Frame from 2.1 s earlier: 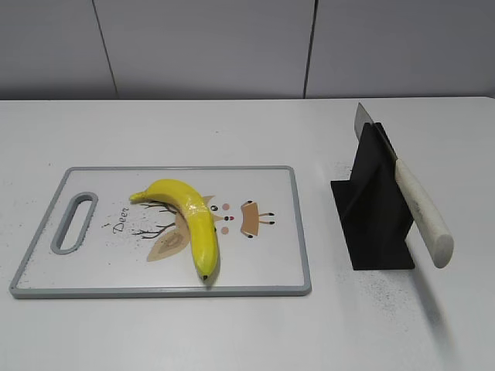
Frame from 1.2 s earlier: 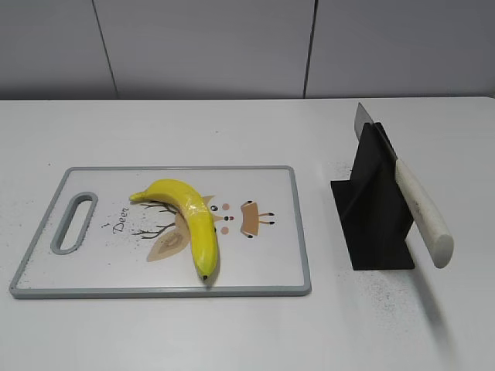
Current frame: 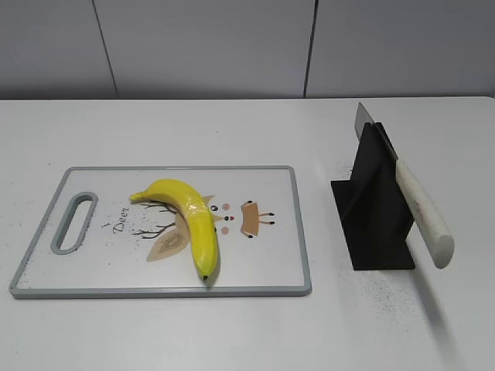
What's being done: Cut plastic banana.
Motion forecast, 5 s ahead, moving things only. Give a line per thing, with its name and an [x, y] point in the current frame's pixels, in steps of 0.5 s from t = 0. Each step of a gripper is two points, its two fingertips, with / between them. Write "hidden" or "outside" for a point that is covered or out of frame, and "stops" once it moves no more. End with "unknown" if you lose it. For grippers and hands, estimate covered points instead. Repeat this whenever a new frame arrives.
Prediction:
kitchen knife with white handle: [402, 179] [402, 179] [402, 179] [402, 179] [403, 179] [407, 176] [415, 164] [427, 119] [427, 66] [411, 32] [371, 20]
robot's right gripper: outside outside [466, 186]/outside [409, 230]/[470, 222] [408, 237]/[449, 232] [420, 235]/[437, 234] [437, 202]/[455, 202] [453, 137]/[472, 136] [462, 83]/[481, 82] outside [431, 36]/[448, 32]

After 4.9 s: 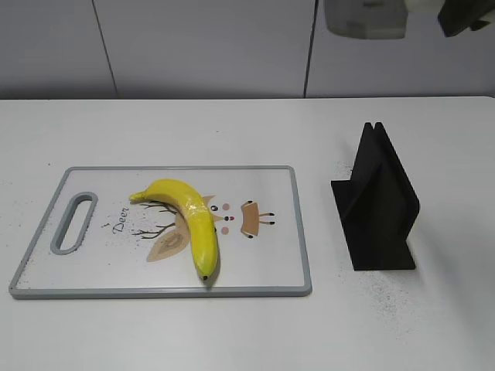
kitchen knife with white handle: [397, 9] [289, 55] [203, 99] [196, 92] [201, 126] [208, 171] [213, 205] [207, 145] [207, 117] [213, 112] [226, 90]
robot's left gripper: outside outside [25, 83]/[25, 126] [86, 105]/[77, 139] [87, 119]/[87, 120] [116, 180]/[116, 181] [130, 230]/[130, 230] [112, 166]/[112, 166] [103, 147]/[103, 147] [113, 110]/[115, 161] [104, 66]/[131, 112]
robot's right gripper: [460, 19]/[478, 16] [346, 60]/[354, 52] [284, 95]/[285, 86] [276, 93]/[276, 84] [277, 90]/[277, 80] [292, 170]/[293, 162] [296, 222]/[297, 212] [294, 156]/[296, 144] [298, 131]/[299, 118] [300, 129]/[302, 118] [305, 114]/[307, 105]

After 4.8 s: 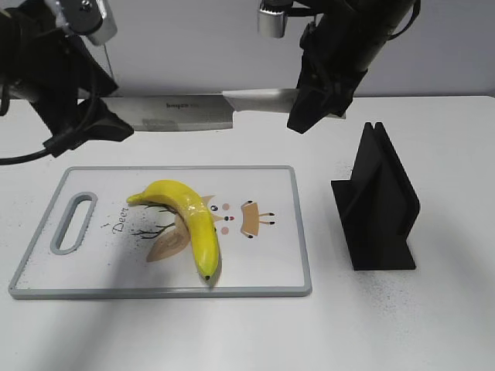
kitchen knife with white handle: [217, 110] [235, 69] [293, 36] [363, 23] [441, 81] [445, 110] [430, 136] [415, 160] [401, 175] stops
robot's left gripper: [114, 86]/[127, 138] [75, 58]/[113, 88] outside outside outside outside stops
robot's right gripper: [300, 124]/[302, 116] [310, 92]/[314, 84] [327, 63]/[339, 61] [405, 55]/[422, 56] outside [479, 170]/outside [442, 190]/[459, 190] [430, 205]/[446, 205] [398, 217]/[457, 216] [460, 132]/outside outside

